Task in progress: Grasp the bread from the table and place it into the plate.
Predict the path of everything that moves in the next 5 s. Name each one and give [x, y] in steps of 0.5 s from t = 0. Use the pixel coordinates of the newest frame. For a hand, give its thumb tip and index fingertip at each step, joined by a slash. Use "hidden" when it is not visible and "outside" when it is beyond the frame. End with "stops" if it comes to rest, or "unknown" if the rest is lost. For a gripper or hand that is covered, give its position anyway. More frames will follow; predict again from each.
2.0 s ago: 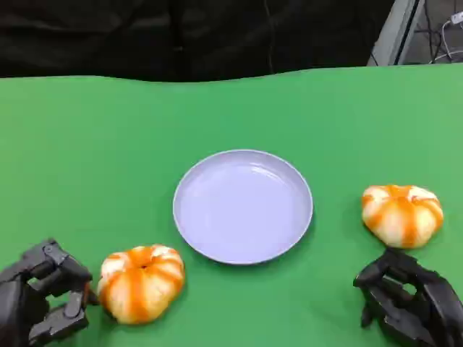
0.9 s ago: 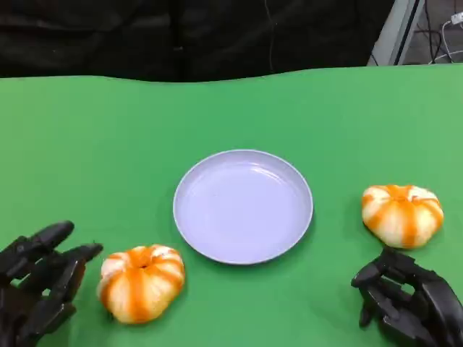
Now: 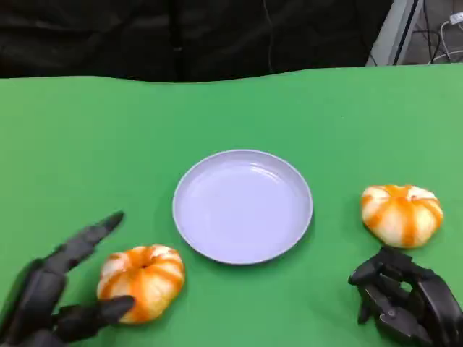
orange striped bread: [141, 283] [141, 283] [141, 283] [141, 283] [138, 283] [137, 280] [132, 270] [126, 249] [124, 224] [145, 202] [181, 199]
left robot hand: [133, 301]/[122, 213] [167, 311]/[167, 234] [163, 304]/[176, 244] [161, 300]/[175, 244] [156, 296]/[174, 247] [155, 294]/[172, 247] [154, 285]/[166, 242] [150, 265]/[157, 226] [150, 242]/[154, 205] [169, 224]/[175, 182] [203, 221]/[212, 183]

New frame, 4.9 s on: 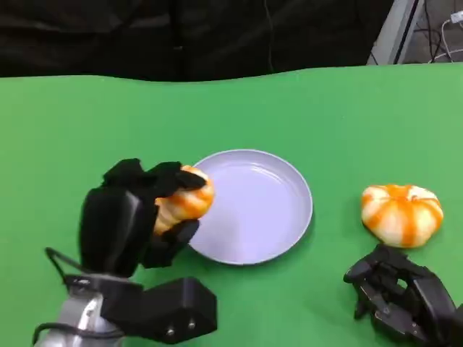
orange striped bread: [175, 201] [206, 192] [227, 188] [238, 197] [245, 211] [245, 215] stops
left robot hand: [198, 222]/[205, 183] [224, 219]/[236, 182] [234, 217]/[255, 183] [238, 222]/[266, 192] [245, 227]/[275, 187] [248, 213]/[269, 154] [236, 204]/[251, 133] [202, 206]/[215, 131] [168, 209]/[180, 132] [135, 227]/[147, 151] [96, 262]/[105, 185]
right robot hand: [357, 318]/[345, 279] [354, 318]/[342, 279] [349, 318]/[337, 279] [347, 318]/[333, 280] [346, 319]/[333, 281] [345, 319]/[333, 282] [345, 318]/[333, 281] [348, 317]/[335, 280] stops

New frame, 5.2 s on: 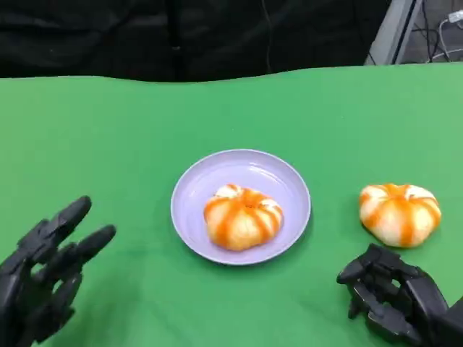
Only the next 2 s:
left robot hand: [80, 275]/[89, 199] [61, 290]/[69, 220] [55, 294]/[59, 228] [71, 283]/[61, 226] [68, 278]/[75, 231]

